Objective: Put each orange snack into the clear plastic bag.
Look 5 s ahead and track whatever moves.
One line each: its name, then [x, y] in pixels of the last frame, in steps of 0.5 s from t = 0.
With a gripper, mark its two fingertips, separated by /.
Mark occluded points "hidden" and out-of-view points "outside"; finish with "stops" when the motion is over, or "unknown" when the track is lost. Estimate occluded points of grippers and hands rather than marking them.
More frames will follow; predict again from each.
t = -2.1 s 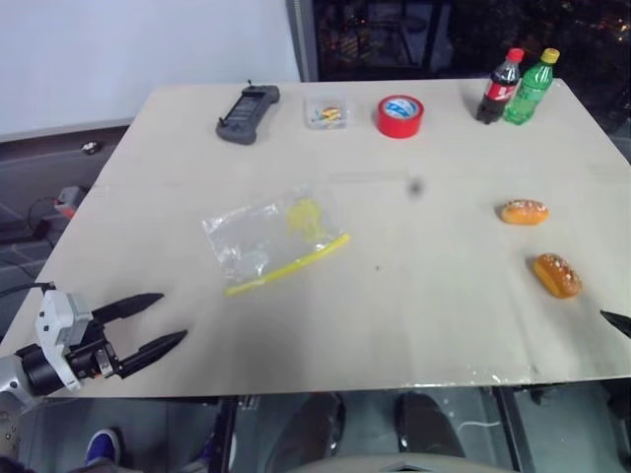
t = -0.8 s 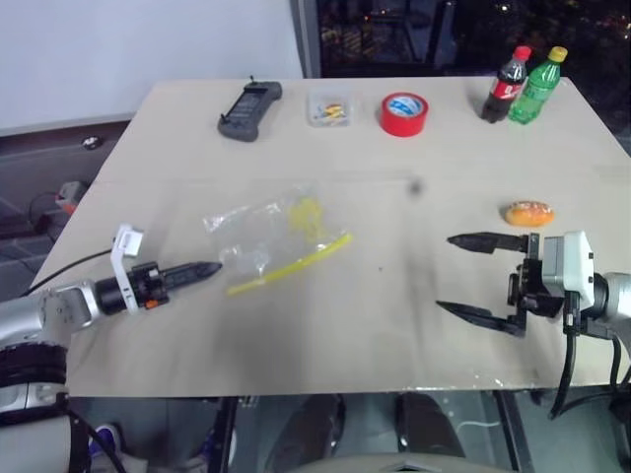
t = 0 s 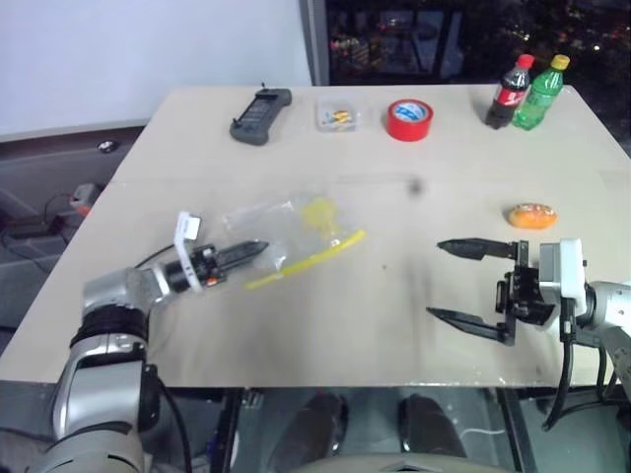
clear plastic bag with yellow zipper: [293, 236] [304, 230] [319, 212] [311, 207] [347, 202] [369, 196] [366, 192] [365, 192] [365, 193] [361, 196] [358, 202]
small orange bread roll: [532, 217] [526, 215] [517, 210] [517, 210] hidden hidden hidden [517, 208] stops
left gripper: [268, 243]/[262, 249] [291, 233]/[288, 236] [311, 206]/[309, 208] [309, 196]/[307, 199] [311, 208]/[320, 226] [334, 211]/[351, 238] [353, 208]/[366, 224] [352, 207]/[360, 212] [340, 205]/[345, 208] [335, 208]/[338, 211] [334, 215]/[336, 219]
right gripper: [437, 244]/[426, 309] [430, 234]/[414, 295] [390, 200]/[373, 243] [369, 192]/[367, 212] [395, 171]/[396, 182] [407, 155]/[405, 165] [403, 156]/[401, 166] [400, 167]/[397, 175] [397, 190]/[391, 195] [383, 194]/[376, 202] [374, 193]/[368, 209]

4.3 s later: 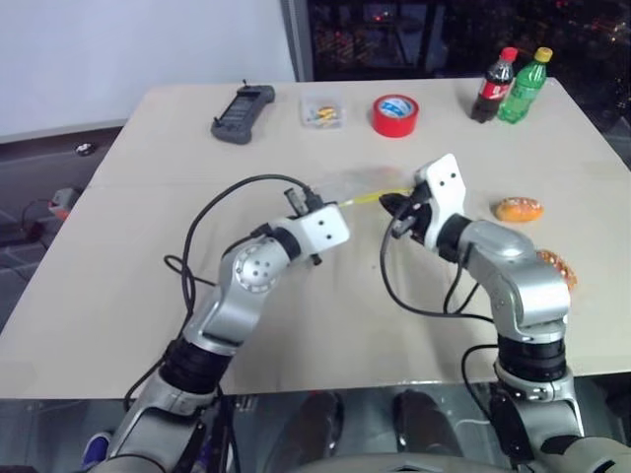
clear plastic bag with yellow zipper: [362, 194] [359, 200] [357, 205] [353, 208] [353, 196] [355, 188] [353, 187] [351, 192] [350, 196] [344, 210] [341, 216]
small orange bread roll: [519, 209] [516, 208] [514, 207] [513, 207] [515, 207] [515, 207] [502, 207] [449, 210] [395, 213] [372, 223] [359, 223]
left gripper: [335, 205]/[338, 208] [334, 212]/[337, 216] [333, 220]/[335, 223] [331, 222]/[333, 226] [328, 211]/[331, 214] [327, 205]/[330, 208] [327, 206]/[330, 209] [327, 209]/[330, 213] [326, 212]/[330, 217] [335, 230]/[338, 235] [328, 240]/[331, 245]
right gripper: [386, 195]/[379, 199] [377, 193]/[371, 206] [368, 192]/[364, 213] [370, 184]/[364, 221] [470, 190]/[444, 208] [527, 195]/[494, 197] [504, 197]/[491, 215] [451, 203]/[440, 217] [397, 208]/[388, 218] [375, 222]/[366, 230] [371, 218]/[352, 238]

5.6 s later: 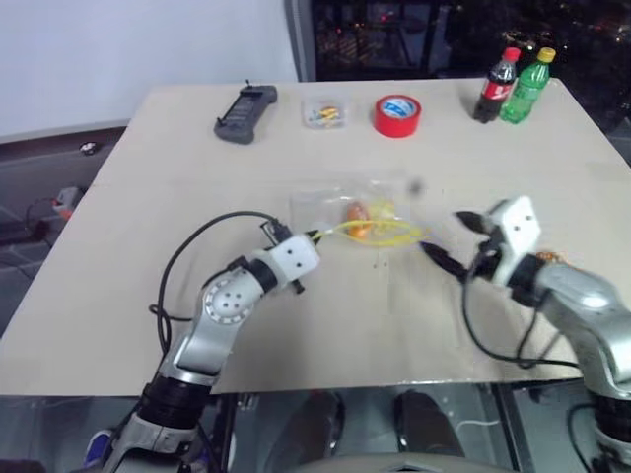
clear plastic bag with yellow zipper: [353, 212] [352, 214] [351, 213] [344, 211] [341, 212] [334, 215] [332, 216] [319, 224] [302, 229] [306, 226] [303, 223]
small orange bread roll: [358, 221] [358, 222] [357, 220] [355, 215] [353, 216] [352, 217] [349, 220] [333, 221] [321, 227] [326, 226] [326, 226]
orange bread roll: [554, 273] [545, 266] [493, 250] [391, 246] [382, 249] [372, 241] [363, 252] [349, 232] [338, 233] [346, 240] [352, 239]
left gripper: [318, 231]/[321, 236] [322, 231]/[325, 236] [323, 230]/[326, 235] [323, 228]/[326, 233] [318, 231]/[321, 236] [322, 235]/[325, 239] [322, 238]/[325, 243] [322, 253]/[325, 257] [320, 253]/[323, 258] [308, 240]/[312, 245] [305, 234]/[311, 238]
right gripper: [455, 213]/[419, 242] [548, 247]/[518, 255] [494, 240]/[479, 248] [391, 235]/[378, 245] [385, 239]/[370, 248] [378, 230]/[361, 239] [372, 243]/[354, 254] [356, 227]/[336, 238] [345, 220]/[323, 237] [363, 212]/[336, 248] [381, 211]/[357, 247]

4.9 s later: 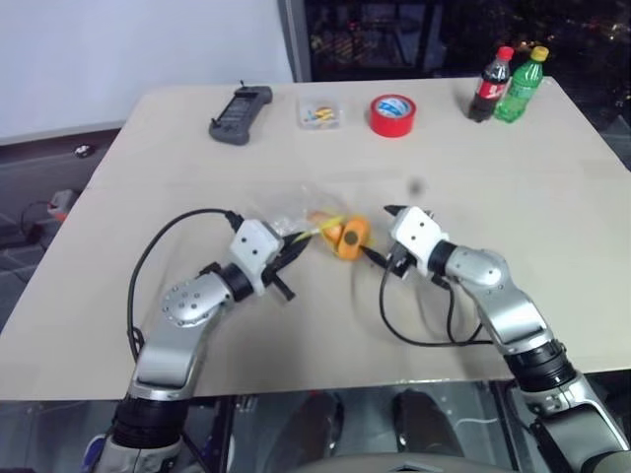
clear plastic bag with yellow zipper: [303, 223] [302, 225] [302, 226] [304, 227] [312, 226] [306, 227] [300, 222] [294, 218] [290, 217] [343, 182] [386, 180]
small orange bread roll: [326, 226] [324, 227] [322, 227] [321, 226] [316, 225] [312, 226] [312, 223] [312, 220] [309, 220] [355, 179] [402, 175]
orange bread roll: [352, 238] [352, 239] [350, 238] [341, 233] [333, 224] [328, 226] [328, 228] [327, 229] [325, 230] [365, 177] [406, 174]
left gripper: [306, 233]/[312, 236] [304, 240]/[308, 244] [302, 247]/[306, 251] [305, 256]/[309, 260] [309, 257]/[314, 261] [307, 249]/[312, 253] [299, 240]/[304, 244] [291, 231]/[296, 235] [288, 230]/[294, 234] [311, 186]/[317, 191] [344, 153]/[350, 157]
right gripper: [384, 207]/[360, 246] [372, 227]/[347, 251] [363, 239]/[340, 251] [348, 235]/[334, 243] [342, 228]/[340, 236] [333, 219]/[335, 233] [347, 219]/[345, 240] [360, 219]/[355, 247] [352, 221]/[351, 239] [392, 165]/[393, 175] [440, 172]/[437, 179]

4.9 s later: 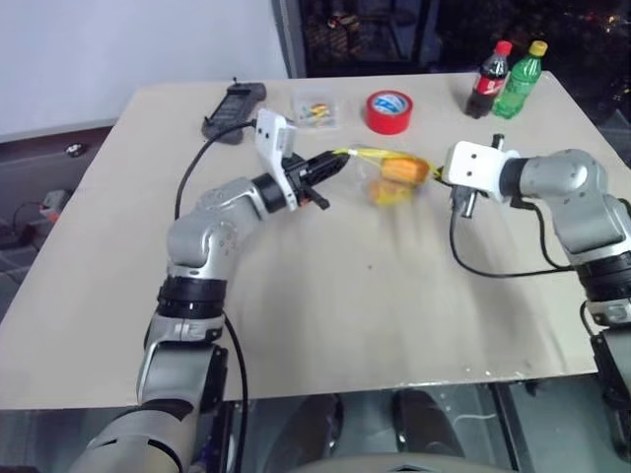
clear plastic bag with yellow zipper: [386, 176] [385, 196] [381, 172] [383, 169] [393, 188] [398, 200] [398, 202] [398, 204] [397, 205] [394, 204] [394, 200]
small orange bread roll: [396, 173] [426, 179] [408, 169] [391, 181] [383, 196] [381, 200] [381, 202] [381, 204] [379, 206] stops
orange bread roll: [405, 169] [409, 192] [404, 183] [386, 189] [400, 194] [414, 195] [412, 199] stops
left gripper: [344, 152]/[350, 156] [346, 157]/[351, 163] [357, 131]/[364, 137] [353, 133]/[359, 137] [352, 183]/[356, 189] [357, 211]/[359, 218] [359, 210]/[361, 217] [361, 209]/[362, 217] [360, 205]/[362, 213] [358, 200]/[360, 208] [360, 183]/[361, 191]
right gripper: [437, 169]/[435, 175] [451, 181]/[445, 191] [436, 155]/[431, 169] [443, 142]/[439, 153] [462, 176]/[462, 191] [446, 200]/[448, 221] [409, 202]/[409, 223] [372, 205]/[370, 225] [386, 204]/[383, 221] [418, 202]/[417, 215] [456, 187]/[455, 194]

